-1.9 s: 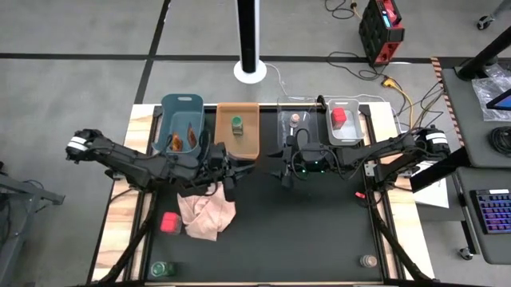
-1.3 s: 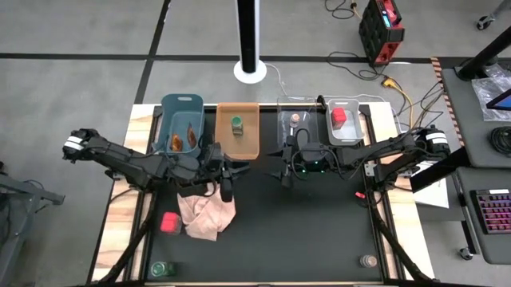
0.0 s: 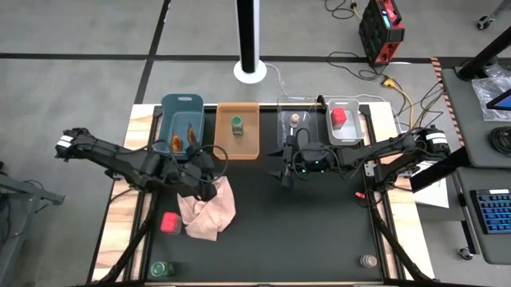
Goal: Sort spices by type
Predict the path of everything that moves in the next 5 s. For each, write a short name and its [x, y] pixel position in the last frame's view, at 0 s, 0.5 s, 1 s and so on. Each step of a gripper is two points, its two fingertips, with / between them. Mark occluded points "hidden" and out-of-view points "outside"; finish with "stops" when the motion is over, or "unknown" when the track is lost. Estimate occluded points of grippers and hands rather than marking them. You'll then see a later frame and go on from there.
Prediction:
left gripper: [219, 163]/[217, 170] [222, 165]/[220, 171] [224, 169]/[223, 176] [224, 166]/[224, 174] [220, 155]/[227, 170] stops
right gripper: [266, 155]/[266, 172] [266, 155]/[266, 172] [273, 166]/[274, 183] [301, 183]/[296, 199] [327, 229]/[321, 243] [361, 257]/[350, 267] [373, 258]/[359, 268] [373, 258]/[360, 267] [374, 257]/[360, 266] [373, 256]/[362, 265] [363, 252]/[353, 261]

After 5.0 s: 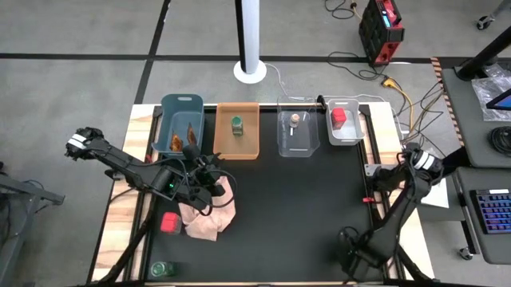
left gripper: [220, 153]/[225, 171] [220, 153]/[225, 171] [221, 154]/[225, 172] [222, 155]/[225, 173] [222, 155]/[225, 173] [223, 155]/[225, 174] [223, 155]/[225, 174] [223, 155]/[225, 174] [223, 155]/[225, 174] [222, 160]/[225, 176] [221, 167]/[226, 179]
right gripper: [363, 252]/[353, 261] [363, 254]/[352, 262] [371, 257]/[362, 264] [368, 255]/[359, 263] [351, 238]/[343, 246] [354, 226]/[347, 235] [361, 228]/[354, 238] [358, 226]/[351, 236] [355, 225]/[348, 234] [340, 204]/[334, 214] [317, 170]/[314, 180]

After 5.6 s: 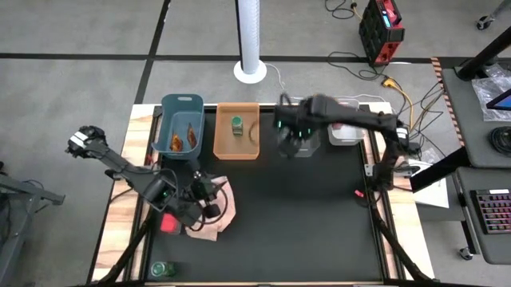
left gripper: [220, 175]/[227, 183] [223, 185]/[225, 192] [221, 194]/[224, 200] [222, 200]/[224, 206] [222, 200]/[224, 206] [223, 200]/[224, 206] [223, 200]/[224, 206] [223, 200]/[226, 206] [228, 208]/[229, 214] [212, 205]/[214, 212] [184, 211]/[185, 220]
right gripper: [290, 130]/[289, 140] [298, 114]/[293, 123] [296, 126]/[288, 134] [298, 130]/[288, 137] [299, 130]/[287, 138] [299, 131]/[287, 139] [300, 129]/[286, 139] [296, 125]/[287, 139] [299, 156]/[298, 174] [287, 184]/[287, 202] [276, 195]/[276, 208]

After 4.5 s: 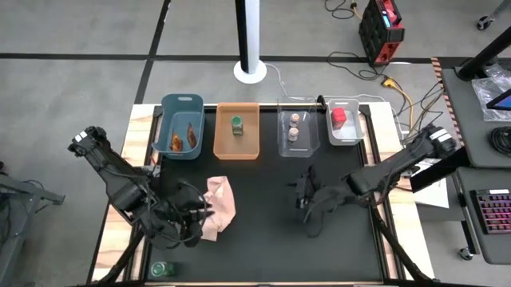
left gripper: [212, 205]/[214, 212] [184, 211]/[185, 220] [176, 213]/[181, 224] [169, 214]/[177, 227] [167, 215]/[176, 228] [166, 215]/[176, 229] [166, 216]/[176, 229] [167, 217]/[175, 229] [168, 218]/[176, 230] [171, 220]/[180, 232] [189, 223]/[198, 237]
right gripper: [287, 184]/[287, 202] [276, 195]/[276, 208] [278, 194]/[277, 209] [280, 193]/[277, 209] [280, 194]/[277, 210] [280, 194]/[277, 211] [280, 195]/[277, 211] [280, 195]/[277, 211] [280, 195]/[277, 211] [280, 195]/[277, 212] [268, 207]/[267, 224]

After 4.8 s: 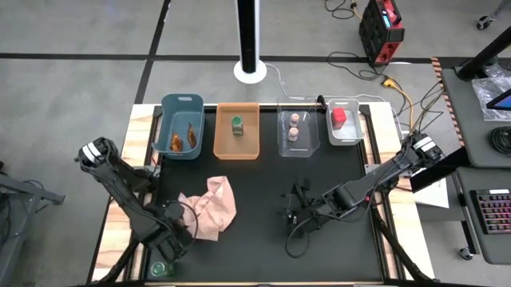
spice container with red lid: hidden [217, 234] [231, 247] [238, 239] [247, 232] [262, 229] [268, 228] [268, 228] [267, 230] [265, 233] [264, 236]
left gripper: [174, 222]/[183, 234] [212, 226]/[220, 242] [226, 240]/[234, 254] [228, 236]/[236, 253] [230, 232]/[239, 251] [232, 234]/[242, 251] [248, 250]/[251, 266] [249, 245]/[251, 261] [245, 236]/[246, 252] [240, 228]/[240, 245] [235, 221]/[234, 238]
right gripper: [280, 195]/[277, 212] [251, 224]/[252, 243] [235, 229]/[239, 251] [241, 227]/[245, 245] [250, 224]/[253, 239] [265, 222]/[267, 237] [271, 221]/[272, 236] [271, 221]/[271, 236] [269, 222]/[269, 237] [265, 225]/[265, 240] [262, 227]/[262, 242]

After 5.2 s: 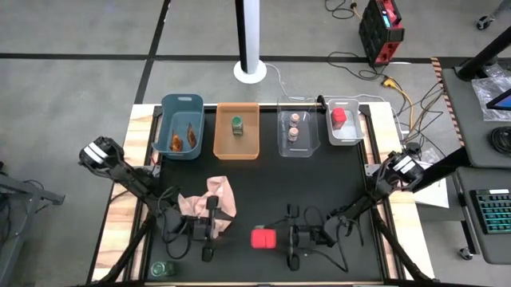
spice container with red lid: [263, 238] [260, 245] [258, 243] [256, 236] [253, 225] [253, 221] [254, 221] [255, 220] [256, 219] [285, 184] hidden
left gripper: [233, 218]/[232, 235] [245, 226]/[241, 245] [255, 229]/[253, 246] [257, 223]/[257, 239] [253, 213]/[256, 228] [253, 210]/[256, 225] [255, 211]/[256, 227] [254, 211]/[255, 229] [253, 211]/[253, 232] [246, 198]/[250, 218] [234, 189]/[239, 208]
right gripper: [260, 228]/[260, 243] [256, 233]/[256, 249] [255, 232]/[255, 248] [260, 228]/[257, 246] [269, 222]/[262, 242] [266, 216]/[259, 237] [257, 212]/[252, 232] [256, 212]/[253, 230] [255, 213]/[253, 228] [281, 178]/[281, 193] [310, 114]/[306, 127]

